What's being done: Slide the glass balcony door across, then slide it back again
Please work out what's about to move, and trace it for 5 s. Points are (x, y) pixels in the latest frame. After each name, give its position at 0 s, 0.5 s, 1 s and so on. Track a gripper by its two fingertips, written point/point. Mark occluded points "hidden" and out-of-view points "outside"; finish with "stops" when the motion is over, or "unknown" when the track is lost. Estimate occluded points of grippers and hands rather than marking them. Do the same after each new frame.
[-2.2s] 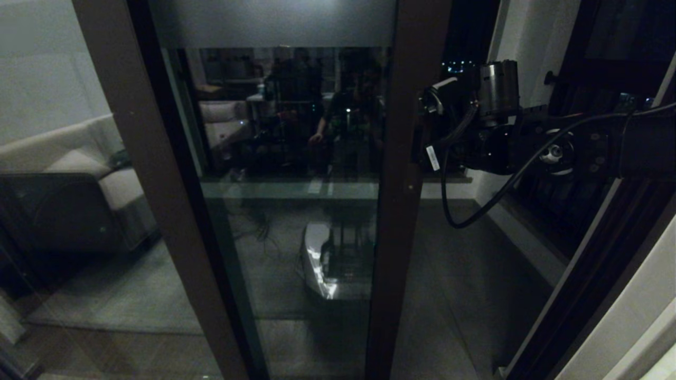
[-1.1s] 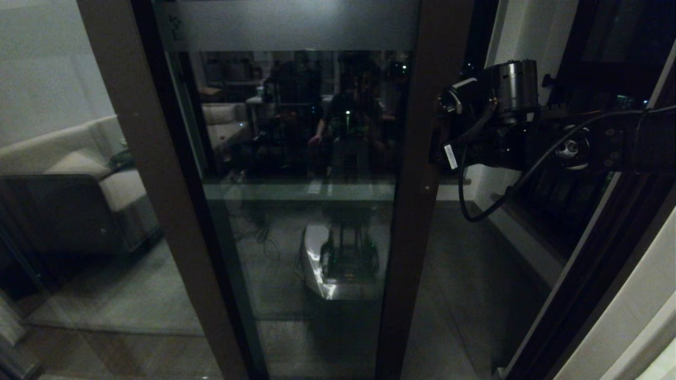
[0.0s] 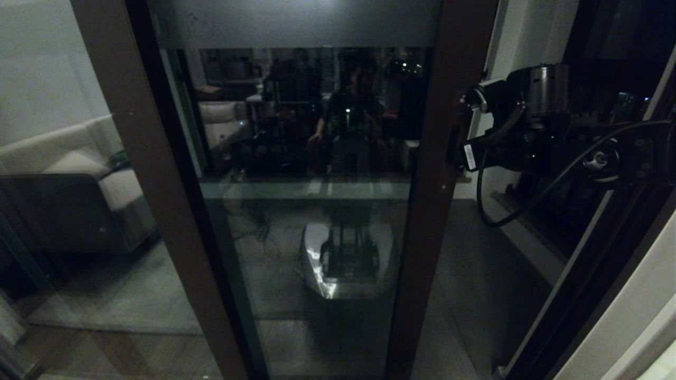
sliding glass door: (247, 183) (253, 182) (272, 181) (301, 180) (324, 179) (336, 178) stops
robot's right gripper: (491, 135)/(492, 135) (506, 138)/(508, 137) (534, 141)/(536, 141) (553, 151)/(555, 151) (571, 139)/(573, 138) (607, 143)/(609, 143) (638, 154)/(641, 154) (624, 128)/(627, 128) (639, 120)/(641, 120) (639, 124)/(641, 125) (625, 128)/(627, 128)

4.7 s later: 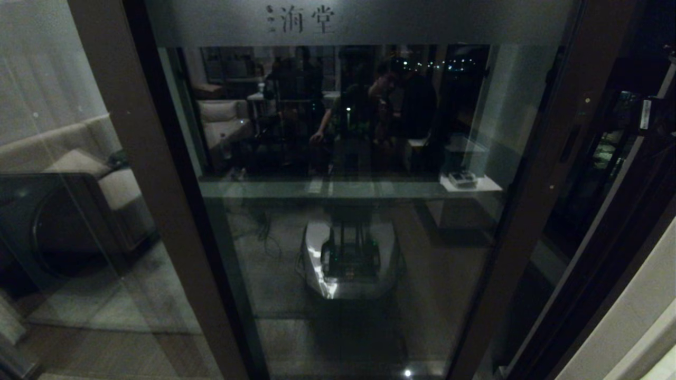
sliding glass door: (339, 178) (339, 178) (339, 178) (339, 178) (339, 178) (342, 179) (345, 179) (351, 179) (355, 179) (361, 178) (368, 178)
robot's right gripper: (632, 125)/(634, 126) (623, 129)/(625, 130) (609, 138)/(611, 138) (603, 141)/(605, 141) (602, 144)/(604, 144) (608, 142)/(610, 142) (611, 141)/(613, 141) (618, 141)/(620, 141) (626, 141)/(628, 142) (637, 139)/(639, 139) (641, 137)/(643, 138)

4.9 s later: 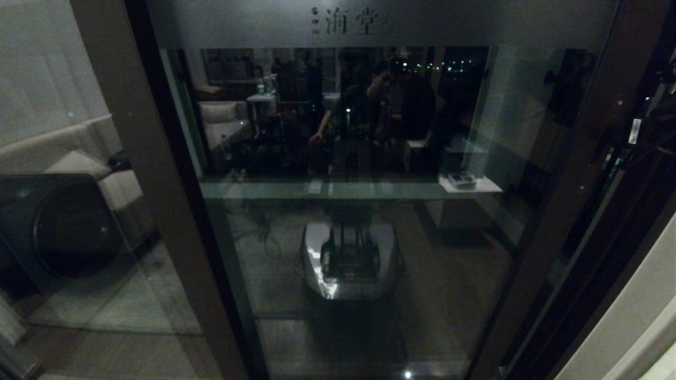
robot's right gripper: (641, 138)/(643, 138) (642, 138)/(644, 138) (660, 131)/(662, 132) (663, 133)/(665, 133) (663, 132)/(665, 132) (642, 137)/(645, 138) (624, 137)/(626, 137) (613, 137)/(615, 137) stops

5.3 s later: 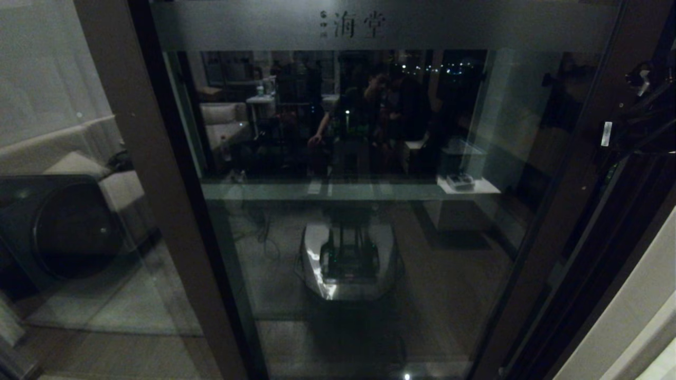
sliding glass door: (373, 177) (373, 177) (374, 178) (380, 178) (388, 178) (391, 177) (391, 177) (393, 177) (395, 177) (400, 177) (404, 176)
robot's right gripper: (610, 140)/(612, 140) (612, 141)/(614, 141) (616, 141)/(618, 141) (618, 140)/(620, 141) (620, 142)/(622, 142) (623, 142)/(625, 142) (625, 142)/(627, 142) (627, 142)/(629, 142) (629, 141)/(631, 142) (633, 141)/(635, 142) (637, 141)/(639, 142)

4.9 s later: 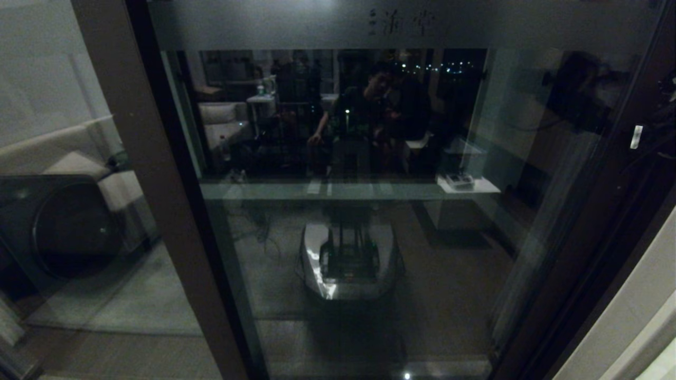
sliding glass door: (404, 176) (407, 176) (410, 176) (413, 176) (414, 176) stops
robot's right gripper: (636, 141)/(638, 142) (640, 142)/(642, 142) (644, 142)/(645, 142) (646, 142)/(648, 142) (646, 142)/(648, 143) (647, 142)/(649, 143) (649, 142)/(651, 143) (650, 142)/(652, 142) (654, 140)/(656, 141) outside outside

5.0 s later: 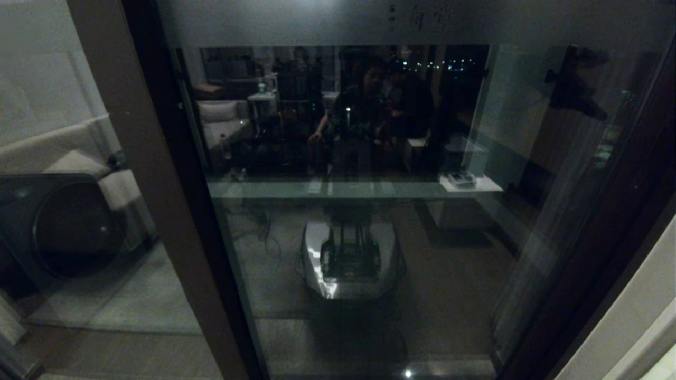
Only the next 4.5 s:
robot's right gripper: outside outside outside (672, 137)/(674, 137) (657, 137)/(659, 138) (654, 128)/(655, 128) (646, 130)/(648, 130) (641, 131)/(642, 131) (635, 131)/(637, 132) (631, 132)/(632, 132)

